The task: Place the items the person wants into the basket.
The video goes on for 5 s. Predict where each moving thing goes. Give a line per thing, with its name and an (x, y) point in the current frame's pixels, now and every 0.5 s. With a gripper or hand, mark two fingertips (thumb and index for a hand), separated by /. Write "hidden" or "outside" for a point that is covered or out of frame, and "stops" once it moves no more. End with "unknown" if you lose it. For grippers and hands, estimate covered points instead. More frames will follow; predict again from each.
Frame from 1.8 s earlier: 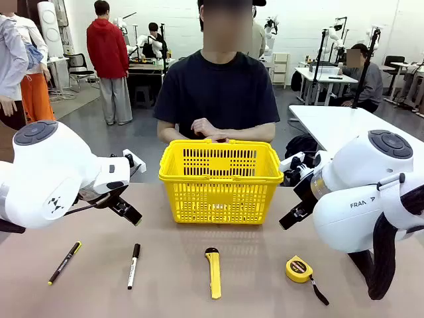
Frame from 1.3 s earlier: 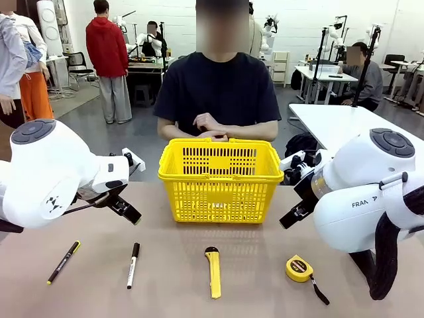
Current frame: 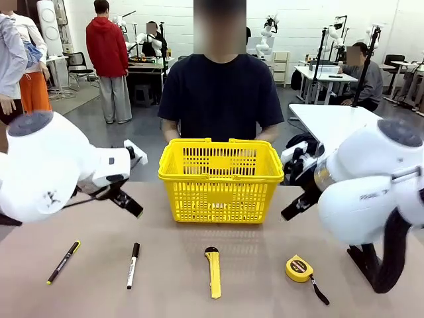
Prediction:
hand on the right: outside outside outside outside outside outside outside outside (218, 140)/(211, 143) (218, 178)/(217, 197) (216, 181)/(217, 201)
robot's left gripper: (138, 216)/(117, 200) (101, 142)/(74, 116) (84, 105)/(53, 75) (77, 112)/(57, 91) outside outside outside outside outside outside outside
robot's right gripper: (307, 203)/(284, 218) (375, 147)/(344, 167) (411, 120)/(372, 146) (417, 132)/(389, 144) outside outside outside stops

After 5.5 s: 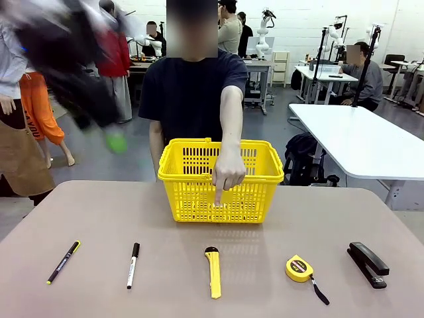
yellow utility knife: (214, 273) (214, 273) (214, 273) (214, 273) (214, 273) (214, 273) (214, 273) (214, 273) (214, 273) (214, 273) (210, 261)
hand on the right: (214, 184)/(217, 205) (213, 182)/(215, 204) (216, 180)/(217, 201) (221, 180)/(221, 199) (249, 159)/(255, 171) (278, 139)/(289, 143) outside outside outside outside outside
robot's left gripper: (104, 140)/(79, 125) (191, 216)/(154, 206) (198, 221)/(160, 216) (197, 220)/(159, 216) (216, 250)/(178, 243) (224, 261)/(188, 257) (231, 268)/(196, 265) (233, 269)/(198, 267) (227, 271)/(199, 269) (226, 272)/(204, 271) (220, 272)/(210, 272)

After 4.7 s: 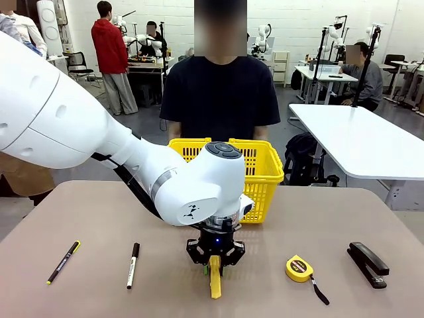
yellow utility knife: (214, 273) (207, 253) (200, 233) (197, 171) (204, 142) (204, 140) (205, 141) (205, 157) (204, 177) (201, 205) (201, 205)
robot's left gripper: (215, 272)/(214, 272) (219, 273)/(210, 272) (221, 245)/(210, 241) (203, 172)/(193, 168) (211, 143)/(204, 141) (211, 140)/(203, 138) (211, 142)/(204, 139) (213, 157)/(207, 154) (210, 177)/(205, 173) (212, 180)/(202, 173) (216, 177)/(198, 165)

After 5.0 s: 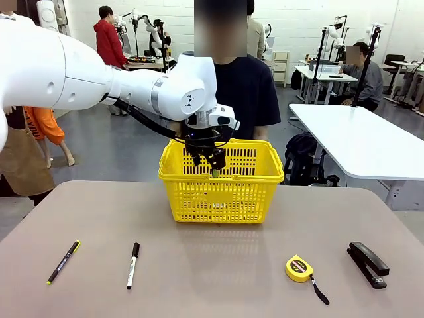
hand on the left: outside outside outside outside outside outside outside outside outside (115, 137)/(97, 134) (110, 154)/(92, 159)
robot's left gripper: (216, 177)/(198, 165) (219, 119)/(193, 109) (139, 129)/(114, 117) (115, 153)/(94, 139) (117, 152)/(96, 138) (94, 132)/(84, 122) outside outside outside outside outside

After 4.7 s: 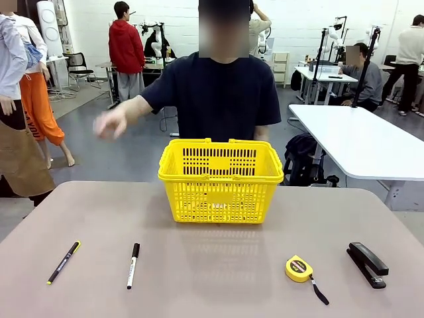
hand on the left: (115, 137)/(97, 134) (106, 165)/(89, 175) (98, 188)/(83, 208) (95, 191)/(81, 213) (93, 190)/(79, 211) (95, 188)/(80, 208) (97, 187)/(82, 207) (100, 188)/(86, 209) stops
robot's left gripper: outside outside outside outside/(3, 126) outside/(3, 126) (13, 151)/(10, 132) (1, 145)/(4, 126) (21, 157)/(12, 138) (37, 213)/(12, 198) (37, 227)/(13, 212) (40, 229)/(17, 212)

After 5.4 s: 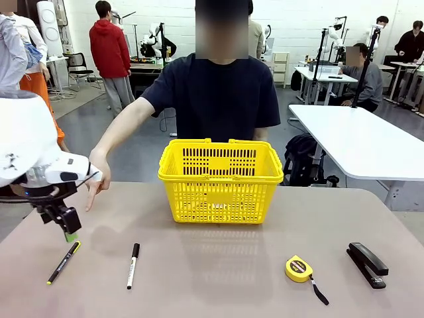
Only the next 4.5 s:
black and yellow highlighter pen: (64, 263) (64, 263) (64, 263) (64, 263) (60, 262) (44, 254) (20, 227) (17, 150) (127, 146) (188, 147)
hand on the left: (100, 189)/(87, 211) (100, 189)/(87, 211) (114, 182)/(104, 197) (127, 175)/(121, 184) outside outside outside outside outside outside
robot's left gripper: (69, 239)/(48, 222) (83, 251)/(60, 238) (82, 253)/(57, 244) (79, 253)/(61, 246) (74, 249)/(68, 247) (72, 248)/(69, 247) (34, 219)/(31, 216) (43, 147)/(41, 144) (159, 140)/(157, 137) (216, 149)/(215, 147)

